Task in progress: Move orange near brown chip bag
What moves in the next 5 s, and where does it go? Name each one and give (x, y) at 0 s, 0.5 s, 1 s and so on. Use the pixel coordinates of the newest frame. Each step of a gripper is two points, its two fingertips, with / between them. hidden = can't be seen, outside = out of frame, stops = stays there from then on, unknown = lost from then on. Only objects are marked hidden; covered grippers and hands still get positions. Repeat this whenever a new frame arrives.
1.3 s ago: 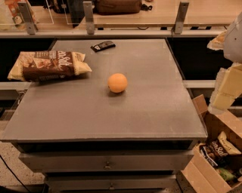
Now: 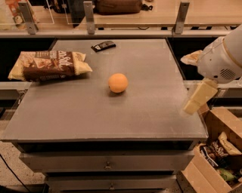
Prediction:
orange: (118, 83) (118, 83) (118, 83) (118, 83) (118, 83) (118, 83) (118, 83) (114, 85) (108, 84) (101, 82) (95, 80)
robot gripper: (181, 60)/(185, 113) (170, 63)/(171, 114) (159, 67)/(158, 116) (142, 70)/(140, 116) (130, 71)/(129, 115) (124, 70)/(121, 112) (117, 71)/(113, 106) (112, 76)/(109, 98) (106, 76)/(104, 94) (98, 73)/(97, 92) (92, 71)/(92, 91)

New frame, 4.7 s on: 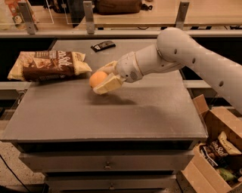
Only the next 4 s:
orange: (99, 81) (93, 80) (87, 79) (84, 79) (84, 79) (87, 78) (89, 78) stops
robot gripper: (96, 72)/(95, 91) (90, 70)/(90, 90) (84, 69)/(84, 89) (80, 68)/(81, 89) (80, 68)/(81, 89) (84, 68)/(84, 87) (90, 64)/(89, 93) (97, 59)/(93, 99) (99, 57)/(95, 96)

